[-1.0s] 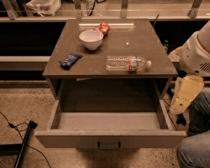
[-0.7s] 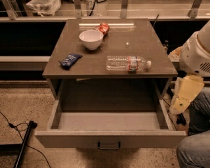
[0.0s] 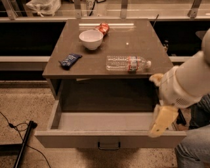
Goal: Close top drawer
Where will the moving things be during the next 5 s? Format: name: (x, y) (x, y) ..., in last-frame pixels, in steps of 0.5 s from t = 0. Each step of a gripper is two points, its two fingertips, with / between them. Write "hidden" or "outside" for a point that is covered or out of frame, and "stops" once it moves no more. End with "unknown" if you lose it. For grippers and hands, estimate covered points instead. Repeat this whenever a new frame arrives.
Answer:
grey top drawer with black handle: (110, 114) (110, 114) (110, 114) (110, 114) (110, 114) (109, 112) (109, 107) (109, 103) (109, 101) (109, 100) (108, 98)
white robot gripper with yellow fingers: (150, 79)/(152, 135) (136, 107)/(135, 137) (130, 129)/(131, 135) (128, 137)/(128, 142) (126, 145)/(126, 149) (124, 146)/(123, 150) (122, 137)/(122, 140) (121, 127)/(121, 131) (121, 124)/(121, 127) (122, 120)/(122, 123) (122, 113)/(122, 116)

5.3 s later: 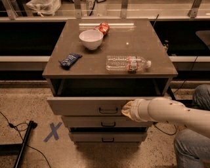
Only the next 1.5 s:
white robot gripper with yellow fingers: (122, 109)/(122, 112) (122, 106)/(121, 109) (121, 104)/(120, 106) (120, 102)/(119, 105)

